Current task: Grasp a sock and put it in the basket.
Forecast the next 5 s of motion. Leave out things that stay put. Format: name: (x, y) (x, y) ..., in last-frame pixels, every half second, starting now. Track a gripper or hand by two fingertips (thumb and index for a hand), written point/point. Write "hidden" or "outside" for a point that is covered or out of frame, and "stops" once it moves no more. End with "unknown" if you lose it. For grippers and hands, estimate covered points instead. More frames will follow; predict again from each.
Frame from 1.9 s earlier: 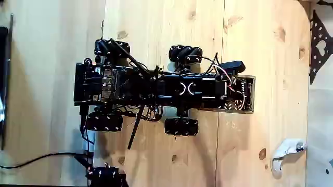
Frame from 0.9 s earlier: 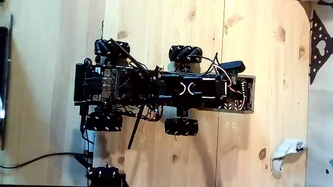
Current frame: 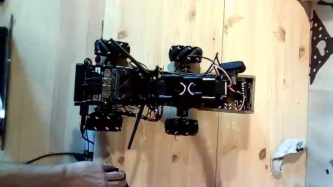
human hand: (108, 186)/(126, 183) (101, 186)/(119, 185) outside outside outside outside outside outside outside outside outside
gripper: (243, 92)/(243, 92) (250, 93)/(249, 93) (271, 94)/(271, 94) (305, 105)/(305, 104) (328, 136)/(328, 136) (332, 165)/(332, 165) (332, 171)/(332, 171) (326, 169)/(326, 169) (311, 160)/(311, 160) (306, 160)/(306, 160) (300, 157)/(300, 157)

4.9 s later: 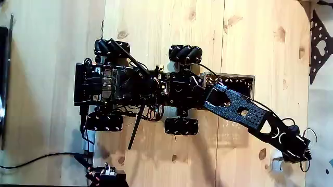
white sock: (286, 154) (286, 154) (286, 154) (286, 154) (287, 153) (286, 153) hidden hidden hidden (299, 150) (294, 145)
gripper: (303, 159)/(303, 159) (298, 154)/(285, 160) (294, 154)/(270, 165) (291, 157)/(268, 168) (285, 161)/(269, 169) (284, 157)/(281, 159) (302, 152)/(302, 152) (328, 153)/(325, 153) (320, 153)/(320, 152) (295, 153)/(272, 150) (277, 145)/(251, 147)

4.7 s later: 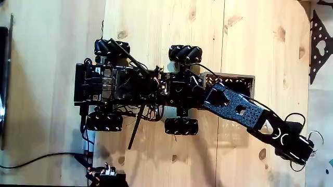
white sock: (299, 150) (290, 142) (281, 135) hidden (278, 122) (295, 134) (304, 145) (306, 146) (285, 115) (257, 105) (251, 104)
gripper: (289, 152)/(261, 150) (274, 143)/(248, 148) (265, 135)/(243, 145) (270, 129)/(249, 139) (285, 132)/(284, 132) (300, 140)/(299, 140) (301, 144)/(301, 144) (303, 139)/(303, 139) (282, 107)/(282, 106) (262, 92)/(261, 92) (257, 95)/(257, 95)

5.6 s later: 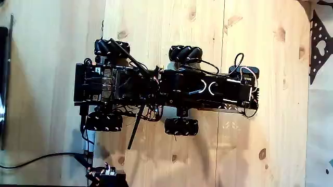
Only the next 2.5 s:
gripper: (249, 101)/(242, 100) (249, 98)/(235, 99) (278, 100)/(277, 100) (272, 104)/(272, 104) (250, 101)/(250, 101) (243, 100)/(243, 100)

